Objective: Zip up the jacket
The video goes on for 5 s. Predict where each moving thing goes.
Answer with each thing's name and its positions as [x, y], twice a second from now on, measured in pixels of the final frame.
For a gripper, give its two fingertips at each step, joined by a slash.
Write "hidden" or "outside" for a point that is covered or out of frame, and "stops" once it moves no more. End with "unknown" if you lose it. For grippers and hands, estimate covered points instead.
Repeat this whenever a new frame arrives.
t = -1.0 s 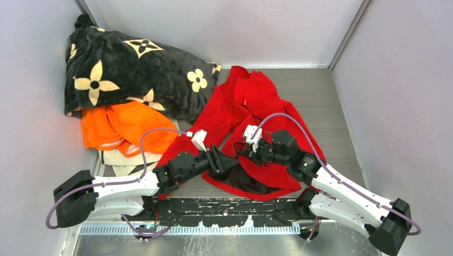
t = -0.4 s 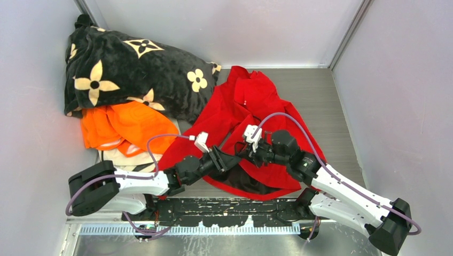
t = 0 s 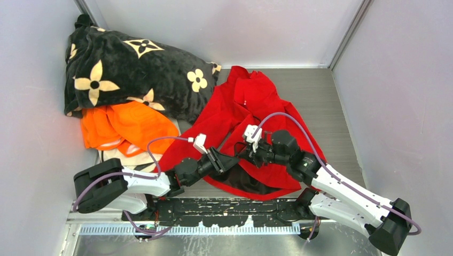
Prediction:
robot's left gripper: [236, 157]/[238, 157] [239, 157]/[239, 157] [237, 157]/[237, 157] [231, 160]/[231, 160] [231, 173]/[232, 173] [222, 158]/[227, 156] [230, 158]/[234, 154] [232, 153]/[233, 151] [227, 158]/[229, 155] [210, 158]/[219, 158] [220, 156]/[230, 165]
robot's right gripper: [239, 155]/[239, 155] [239, 156]/[239, 156] [240, 151]/[240, 151] [236, 153]/[236, 153] [238, 141]/[238, 141] [236, 152]/[236, 152] [236, 155]/[236, 155] [236, 155]/[236, 155] [236, 155]/[236, 155] [238, 163]/[238, 163] [240, 170]/[240, 170]

